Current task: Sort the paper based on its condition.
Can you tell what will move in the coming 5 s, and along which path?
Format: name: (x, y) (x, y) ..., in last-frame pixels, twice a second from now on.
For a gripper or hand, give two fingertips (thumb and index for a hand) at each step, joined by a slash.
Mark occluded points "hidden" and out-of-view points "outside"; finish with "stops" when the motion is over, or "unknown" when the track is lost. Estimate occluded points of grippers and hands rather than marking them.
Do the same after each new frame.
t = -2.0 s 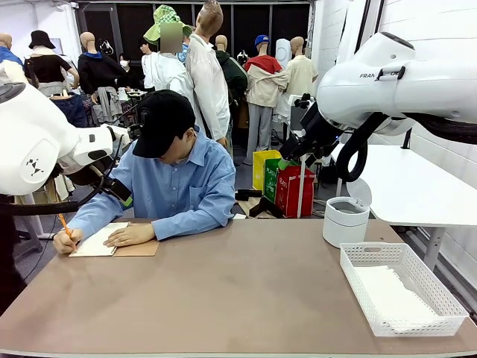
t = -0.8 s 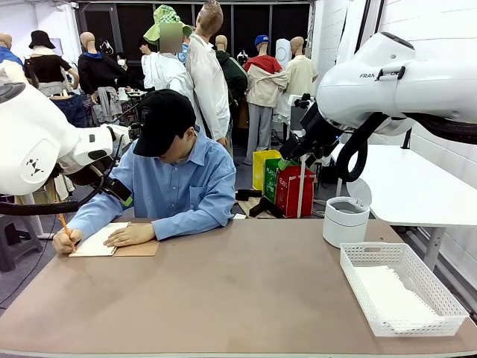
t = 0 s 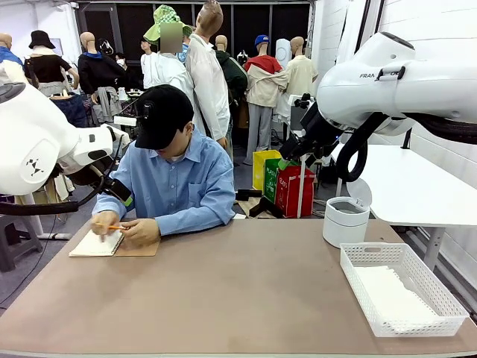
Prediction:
orange pencil: (112, 227) (170, 231) (181, 242) (186, 243) stops
white sheet of paper: (99, 239) (99, 239) (99, 239) (99, 239) (104, 235) (119, 220) (131, 201) (146, 197) (144, 195) (145, 200) (144, 199)
hand on the left: (111, 227)/(103, 239) (104, 239)/(90, 247) (104, 247)/(96, 251) (110, 244)/(104, 249) (117, 239)/(113, 247) (142, 218)/(139, 224) (156, 190)/(151, 198) (158, 179)/(155, 186) (137, 179)/(135, 186) (138, 188)/(136, 195) (146, 193)/(143, 202)
hand on the right: (121, 225)/(121, 231) (168, 226)/(170, 235) (177, 239)/(183, 242) (149, 228)/(148, 237) (130, 236)/(118, 249) (130, 236)/(118, 249) (130, 236)/(118, 249) (130, 236)/(118, 249) (135, 221)/(123, 235) (154, 196)/(140, 204) (160, 199)/(146, 207)

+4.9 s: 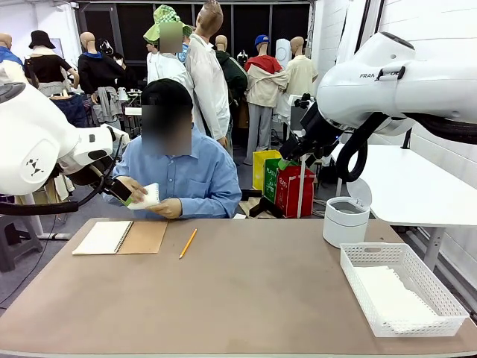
white sheet of paper: (143, 197) (148, 206) (154, 205) (166, 198) (156, 199) hidden hidden hidden hidden hidden hidden
hand on the left: (146, 192)/(142, 201) (147, 197)/(148, 206) (145, 195)/(148, 207) (142, 184)/(146, 194) (159, 187)/(163, 192) (157, 188)/(160, 195) (146, 186)/(150, 199) (143, 190)/(156, 206) (151, 193)/(159, 203) (149, 190)/(156, 198) (138, 187)/(140, 200)
hand on the right: (159, 201)/(146, 207) (163, 189)/(145, 204) (152, 192)/(148, 195) (157, 188)/(158, 195) (158, 193)/(149, 192) (158, 192)/(150, 201) (158, 181)/(140, 190) (163, 185)/(159, 189) (160, 184)/(153, 182) (160, 187)/(147, 194) (151, 184)/(136, 189)

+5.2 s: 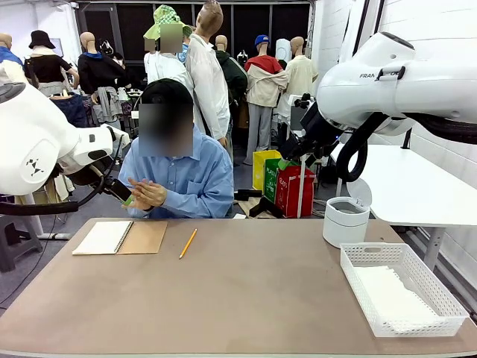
orange pencil: (188, 244) (188, 244) (188, 244) (188, 244) (188, 244) (184, 237) (177, 225) (116, 211) (85, 216) (91, 229) (93, 228)
hand on the left: (133, 186)/(131, 203) (134, 187)/(133, 205) (138, 200)/(136, 207) (139, 194)/(140, 200) (143, 194)/(144, 200) (144, 195)/(145, 202) (143, 197)/(145, 207) (119, 211)/(113, 219) (95, 223)/(92, 231) (105, 238)/(103, 244) (108, 239)/(106, 245)
hand on the right: (145, 181)/(130, 180) (179, 202)/(183, 212) (240, 195)/(259, 207) (200, 212)/(211, 222) (183, 205)/(190, 215) (176, 208)/(179, 218) (177, 216)/(174, 226) (141, 199)/(137, 215) (126, 225)/(116, 239) (127, 226)/(116, 241) (126, 228)/(114, 244)
robot's right gripper: (306, 165)/(281, 167) (306, 165)/(281, 167) (306, 165)/(281, 167) (305, 167)/(280, 168) (291, 182)/(267, 185) (286, 187)/(261, 191) (287, 185)/(262, 189) (278, 197)/(254, 201) (266, 215)/(243, 221) (263, 217)/(240, 222) (262, 220)/(238, 225)

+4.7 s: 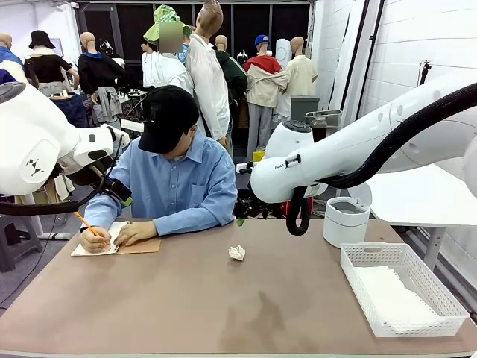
white sheet of paper: (237, 253) (237, 253) (237, 253) (237, 253) (237, 253) (238, 252) (240, 252) (240, 252) (244, 248) (285, 201) (298, 196)
robot's right gripper: (263, 217)/(240, 222) (259, 224)/(236, 229) (252, 237)/(230, 243) (248, 242)/(227, 250) (246, 245)/(226, 253) (246, 246)/(228, 254) (244, 250)/(232, 255) (239, 250)/(236, 251) (242, 246)/(240, 247) (286, 198)/(284, 199) (305, 191)/(302, 191)

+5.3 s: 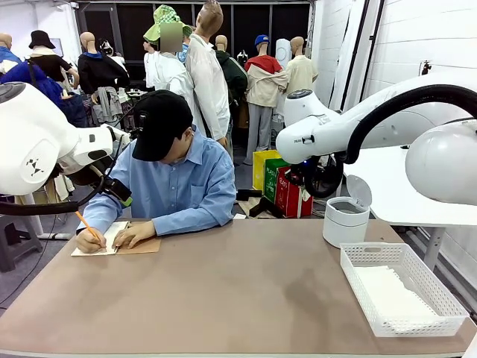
white sheet of paper: (306, 193) (317, 192) (329, 194) (339, 196) (342, 200) (343, 203) hidden hidden hidden hidden hidden
hand on the left: (103, 242)/(100, 247) (103, 242)/(100, 247) (101, 242)/(98, 247) (102, 242)/(99, 247) (100, 242)/(97, 247) (98, 242)/(95, 247) (97, 242)/(94, 247) (97, 242)/(94, 247) (95, 242)/(92, 247) stops
robot's right gripper: (306, 191)/(304, 191) (317, 187)/(315, 187) (331, 191)/(329, 191) (342, 194)/(340, 193) (347, 194)/(345, 194) (347, 199)/(345, 199) (350, 202)/(342, 201) (353, 202)/(334, 199) (353, 199)/(330, 196) (353, 199)/(330, 196) (348, 193)/(325, 190)

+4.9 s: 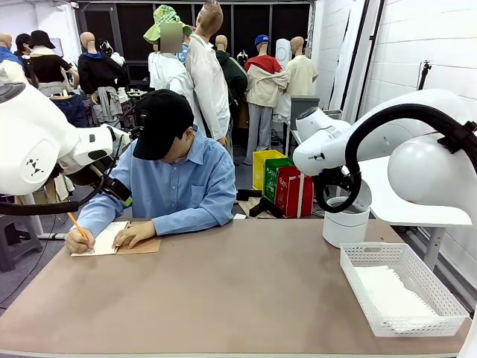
orange pencil: (81, 231) (79, 231) (77, 232) (76, 232) (76, 232) (74, 232) stops
hand on the left: (92, 242)/(89, 248) (90, 242)/(87, 248) (86, 242)/(83, 248) (86, 242)/(83, 248) (86, 242)/(83, 248) (83, 242)/(80, 248) (82, 242)/(79, 248) (81, 242)/(78, 248) stops
robot's right gripper: (351, 197)/(329, 194) (321, 180)/(297, 178) (289, 186)/(263, 187) (294, 191)/(269, 196) (296, 186)/(272, 189) (296, 179)/(274, 182) (299, 181)/(276, 186) stops

